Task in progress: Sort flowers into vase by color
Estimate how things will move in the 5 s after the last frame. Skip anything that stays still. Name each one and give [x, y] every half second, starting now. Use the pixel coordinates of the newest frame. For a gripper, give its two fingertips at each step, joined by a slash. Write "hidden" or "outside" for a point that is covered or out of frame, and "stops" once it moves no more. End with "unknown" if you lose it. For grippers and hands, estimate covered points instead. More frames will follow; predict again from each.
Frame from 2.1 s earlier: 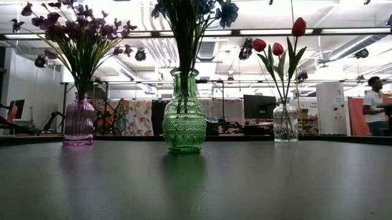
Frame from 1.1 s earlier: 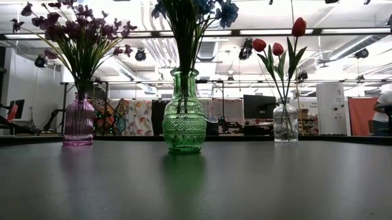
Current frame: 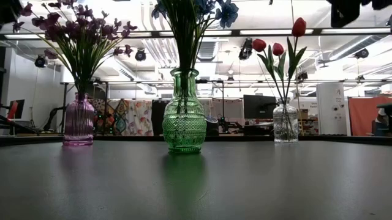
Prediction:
left gripper: outside outside outside outside [23, 57]/[27, 23] [29, 53]/[26, 18] [56, 54]/[26, 10] [67, 55]/[32, 13] [72, 57]/[41, 18] [75, 58]/[44, 20] [75, 58]/[44, 20]
right gripper: outside outside outside outside outside outside [336, 7]/[369, 0] [335, 9]/[364, 0] [335, 11]/[358, 1] stops

